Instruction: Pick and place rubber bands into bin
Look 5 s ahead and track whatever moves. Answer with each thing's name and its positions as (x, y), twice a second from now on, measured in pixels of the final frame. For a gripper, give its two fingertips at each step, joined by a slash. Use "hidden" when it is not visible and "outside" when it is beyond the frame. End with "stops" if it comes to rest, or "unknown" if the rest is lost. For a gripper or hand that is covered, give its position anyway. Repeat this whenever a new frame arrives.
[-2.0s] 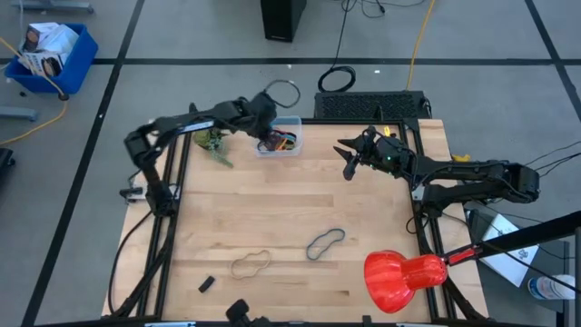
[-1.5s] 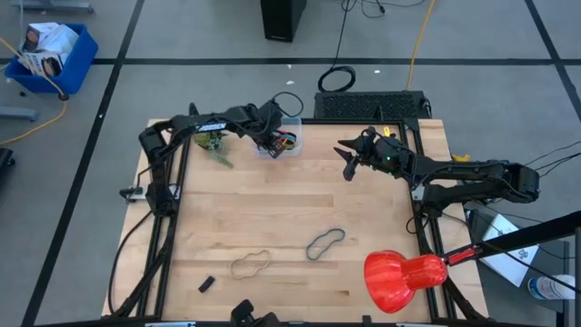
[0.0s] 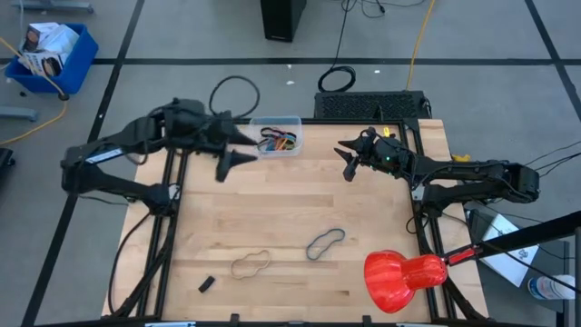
beige rubber band: (251, 264) (251, 264) (251, 264) (251, 264) (251, 264) (251, 264) (252, 261) (250, 226) (250, 179) (258, 163) (267, 148)
robot's left gripper: (257, 143)/(258, 156) (239, 200)/(238, 214) (242, 232)/(244, 246) (257, 244)/(259, 257) (258, 242)/(260, 255) (258, 244)/(260, 253) (258, 249)/(258, 250) (256, 225)/(256, 225) (245, 162)/(246, 162) (256, 115)/(256, 115) (271, 113)/(271, 113)

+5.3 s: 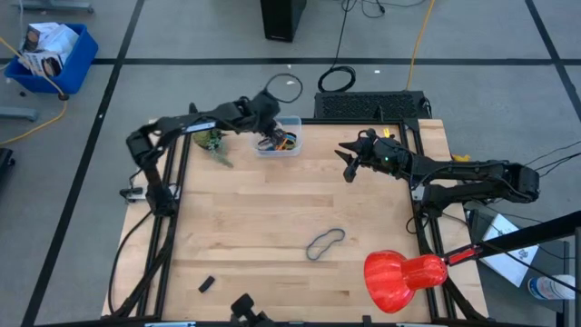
robot's left gripper: (273, 124)/(274, 124) (276, 134)/(277, 134) (278, 135)/(280, 137) (269, 122)/(271, 125) (247, 157)/(247, 160) (238, 191)/(238, 195) (238, 193)/(238, 206) (231, 204)/(233, 217) (242, 206)/(245, 218) (253, 206)/(255, 219) (253, 208)/(254, 221)
robot's right gripper: (335, 149)/(339, 143) (336, 149)/(339, 143) (336, 149)/(339, 144) (336, 150)/(339, 145) (336, 150)/(339, 145) (336, 150)/(339, 144) (330, 160)/(332, 154) (332, 192)/(331, 185) (338, 221)/(335, 214) (334, 232)/(332, 225) (335, 233)/(333, 227)

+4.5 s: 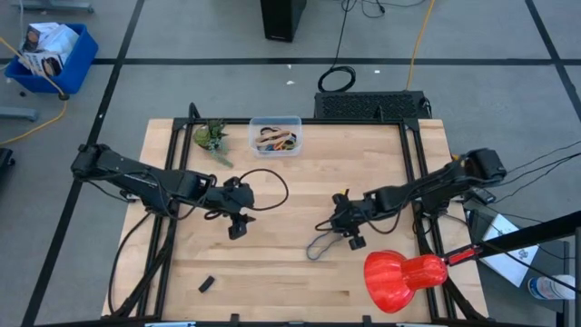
blue rubber band: (325, 243) (325, 243) (325, 243) (324, 243) (319, 241) (308, 183) (295, 153) (281, 143) (277, 142) stops
robot's left gripper: (253, 206)/(255, 219) (253, 208)/(254, 221) (253, 210)/(255, 223) (263, 216)/(263, 230) (248, 207)/(247, 221) (237, 203)/(234, 217) (233, 202)/(230, 216) (232, 206)/(229, 220) stops
robot's right gripper: (334, 232)/(332, 225) (335, 233)/(333, 227) (339, 231)/(338, 226) (333, 229)/(333, 229) (325, 224)/(325, 224) (308, 171)/(308, 170) (294, 125)/(294, 125) (281, 118)/(281, 118) (283, 127)/(283, 127) (286, 132)/(286, 132) (286, 132)/(287, 131)

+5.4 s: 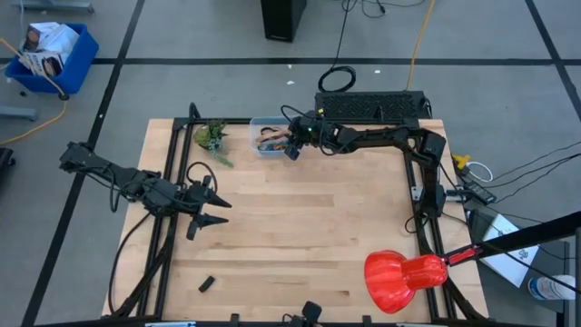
small black rubber piece: (206, 284) (206, 284) (206, 284) (206, 284) (206, 284) (206, 284) (206, 284) (206, 284) (206, 284) hidden (263, 202)
robot's left gripper: (232, 207)/(228, 221) (232, 208)/(228, 221) (231, 201)/(227, 216) (227, 234)/(227, 247) (208, 274)/(217, 284) (204, 278)/(214, 287) (204, 277)/(213, 286) (203, 277)/(212, 285) (207, 281)/(210, 284) (231, 273)/(231, 273) (262, 202)/(262, 203)
robot's right gripper: (285, 133)/(288, 128) (285, 130)/(288, 123) (319, 133)/(322, 126) (324, 134)/(328, 127) stops

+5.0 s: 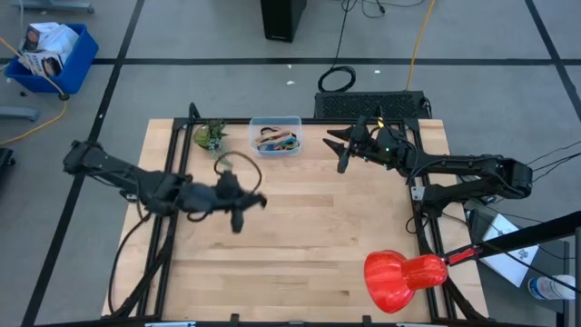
small black rubber piece: (263, 202) hidden hidden hidden hidden (282, 144) stops
robot's left gripper: (262, 202)/(262, 203) (268, 147)/(268, 147) (265, 120)/(266, 121) (272, 136)/(273, 136) (271, 136)/(275, 139) (270, 132)/(276, 138) (254, 120)/(259, 127) (232, 134)/(235, 142) (215, 145)/(218, 152) (207, 149)/(209, 157) (212, 149)/(215, 156)
robot's right gripper: (324, 137)/(328, 130) (324, 137)/(328, 130) (324, 138)/(328, 132) (324, 140)/(328, 133) (324, 141)/(328, 135) (325, 141)/(328, 134) (345, 133)/(350, 127) (361, 139)/(365, 133) (368, 144)/(372, 138) (372, 144)/(376, 139) (373, 146)/(377, 140)

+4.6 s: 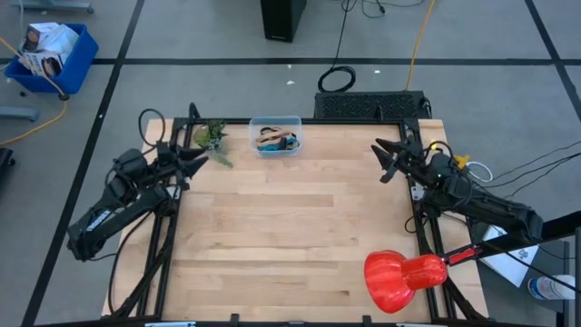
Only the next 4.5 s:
robot's left gripper: (207, 151)/(209, 158) (214, 150)/(217, 156) (219, 155)/(223, 161) stops

